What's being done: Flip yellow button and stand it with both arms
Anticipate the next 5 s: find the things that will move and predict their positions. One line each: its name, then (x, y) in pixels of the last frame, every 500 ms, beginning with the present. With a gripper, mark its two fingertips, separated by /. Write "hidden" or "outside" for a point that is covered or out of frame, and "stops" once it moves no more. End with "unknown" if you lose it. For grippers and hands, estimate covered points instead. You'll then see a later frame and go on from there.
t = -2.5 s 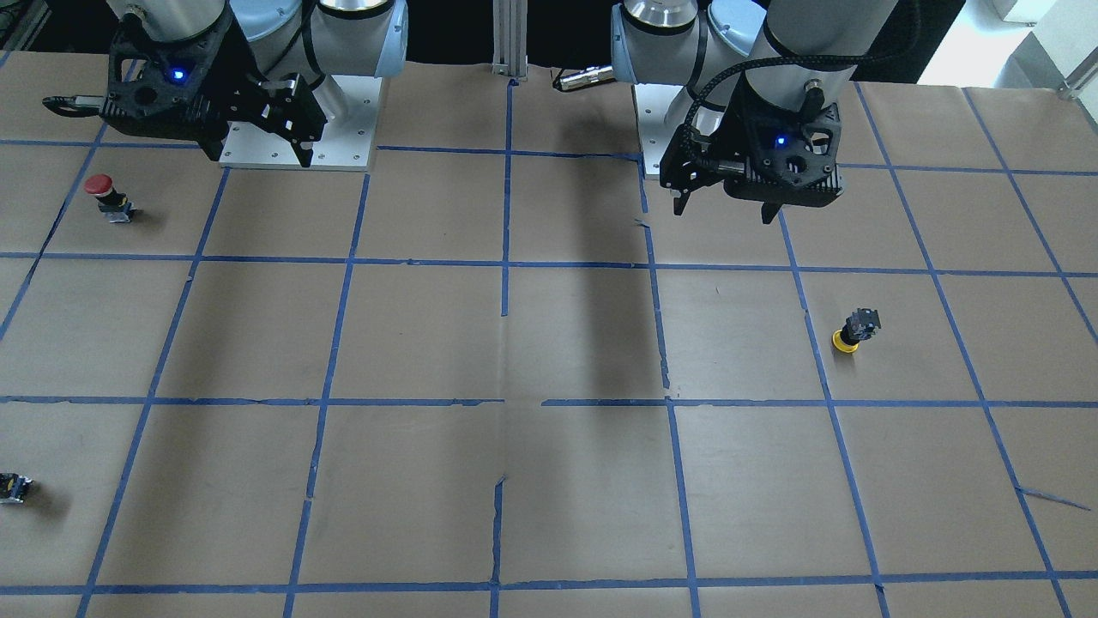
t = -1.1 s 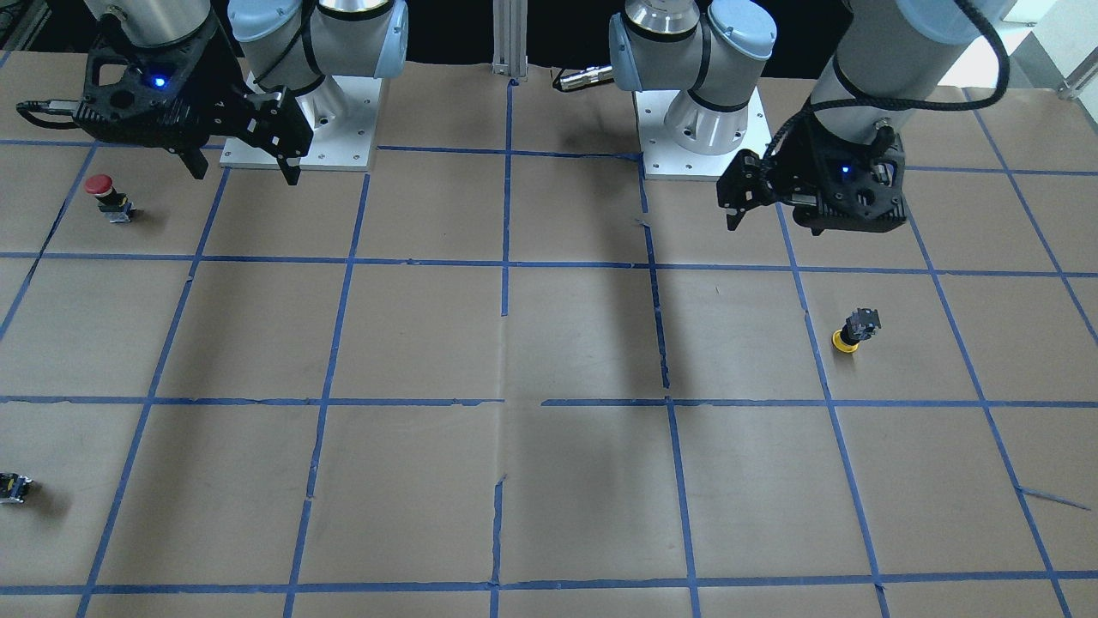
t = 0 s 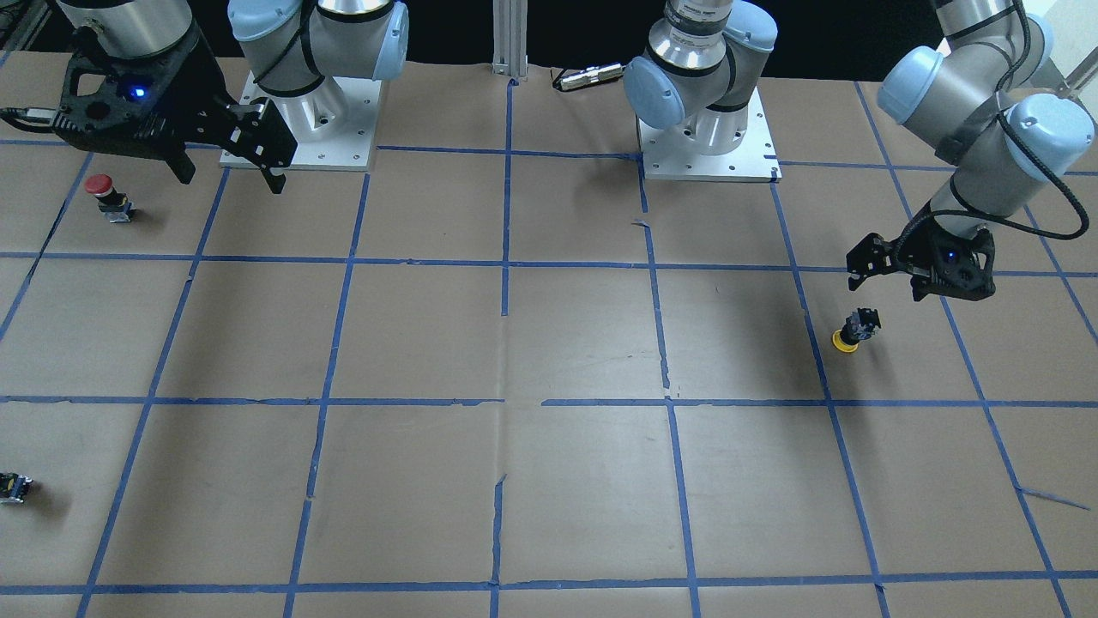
yellow push button: (856, 330) (856, 330) (856, 330) (856, 330) (845, 328) (770, 297) (691, 267) (611, 239) (531, 210) (511, 196) (493, 183)
robot's left gripper: (911, 296)/(852, 286) (899, 318)/(842, 306) (888, 330)/(831, 317) (876, 331)/(839, 323) (868, 329)/(847, 324) (798, 294)/(781, 286) (705, 274)/(695, 262) (616, 260)/(611, 242) (557, 223)/(556, 202) (531, 209)/(532, 185) (512, 198)/(515, 173)
robot's right gripper: (276, 188)/(194, 178) (273, 192)/(194, 177) (289, 201)/(227, 173) (323, 204)/(279, 169) (364, 209)/(338, 166) (371, 223)/(360, 171) (344, 228)/(349, 172) (372, 229)/(375, 173) (415, 219)/(411, 164) (427, 215)/(424, 158) (459, 196)/(451, 142)

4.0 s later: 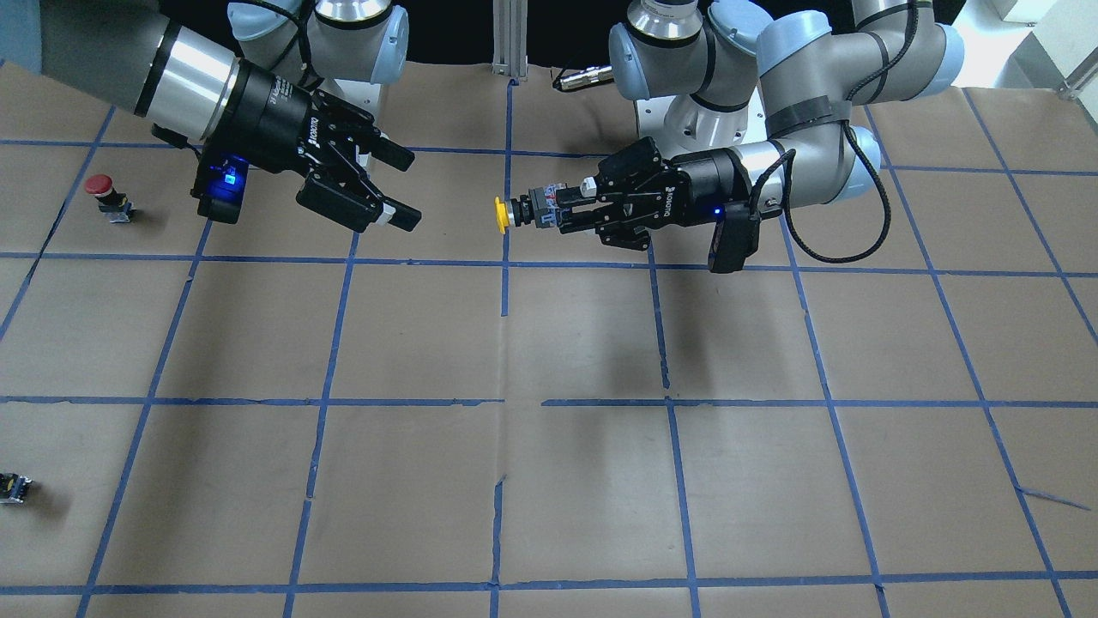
yellow push button: (528, 209) (510, 196) (492, 182) (474, 169) (474, 168) (473, 168) (472, 168) (444, 182) (369, 216) (293, 249) (208, 274)
robot's left gripper: (557, 223)/(555, 201) (530, 208)/(532, 184) (511, 198)/(515, 173) (502, 192)/(506, 167) (499, 190)/(503, 166) (499, 190)/(503, 166) (499, 191)/(504, 166) (510, 210)/(522, 140) (538, 238)/(514, 173) (658, 279)/(600, 254) (742, 236)/(666, 229)
robot's right gripper: (416, 219)/(411, 164) (427, 215)/(424, 158) (461, 196)/(452, 142) (467, 193)/(457, 140) (456, 195)/(447, 146) (460, 190)/(454, 153) (461, 185)/(457, 162) (436, 197)/(435, 173) (366, 231)/(362, 211) (287, 256)/(269, 243) (200, 304)/(176, 294)

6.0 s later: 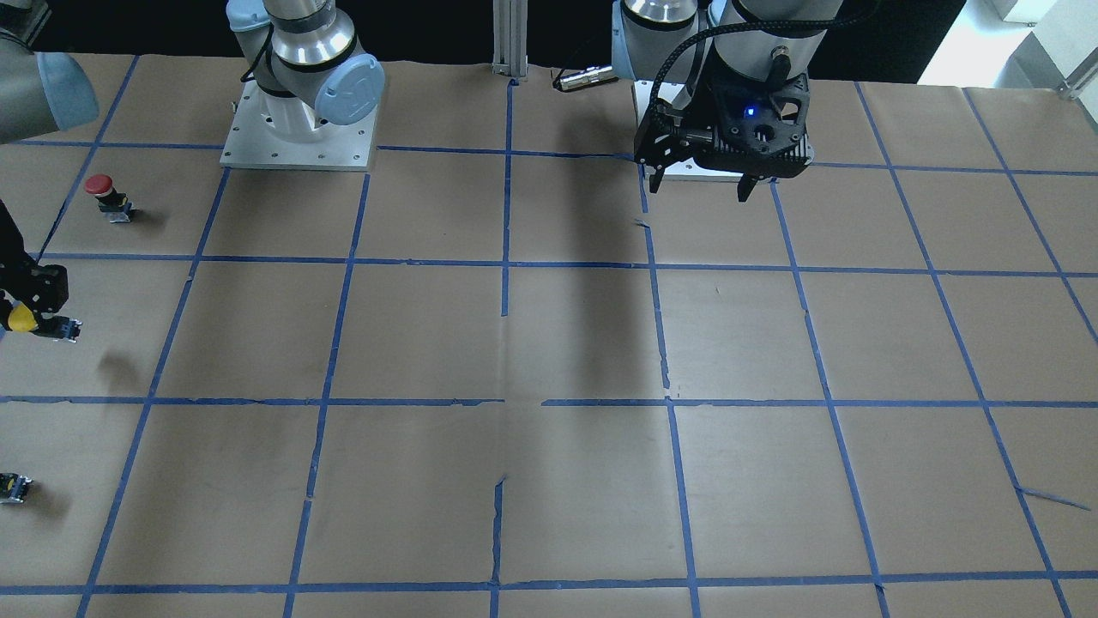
robot's right gripper: (49, 328)/(18, 325) (44, 338)/(12, 335) (59, 346)/(27, 344) (55, 343)/(24, 341) (58, 337)/(26, 334) (58, 325)/outside (52, 311)/outside (107, 262)/(31, 252) (248, 208)/(168, 198) (290, 198)/(210, 189) (289, 194)/(209, 186)

